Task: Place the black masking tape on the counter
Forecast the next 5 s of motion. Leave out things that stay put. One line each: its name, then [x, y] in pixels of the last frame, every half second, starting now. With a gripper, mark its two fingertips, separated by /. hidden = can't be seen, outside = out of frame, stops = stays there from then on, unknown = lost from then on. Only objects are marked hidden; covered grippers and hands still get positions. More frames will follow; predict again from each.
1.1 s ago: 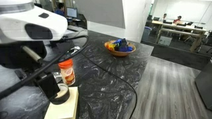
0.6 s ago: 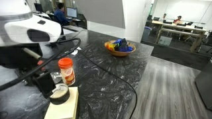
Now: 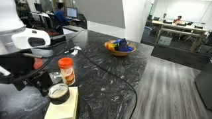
black masking tape roll: [59, 94] [59, 94] [59, 94] [59, 94] [59, 94] [59, 94] [59, 94] [62, 91] [53, 80] [38, 72] [19, 70]
gripper: [46, 94]/[23, 89] [44, 93]/[21, 90] [42, 91]/[20, 91] [52, 88]/[33, 89] [57, 89]/[40, 86] [57, 90]/[41, 87] [56, 92]/[49, 91] [56, 90]/[55, 90] [49, 79]/[47, 79] [30, 72]/[29, 73] [5, 69]/[3, 69]

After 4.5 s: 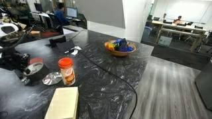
black masking tape roll: [36, 71] [17, 70] [1, 68] hidden hidden hidden hidden hidden hidden [0, 85] [0, 86]
gripper: [28, 72]/[27, 73] [4, 69]/[2, 69] outside outside outside outside outside outside outside outside outside

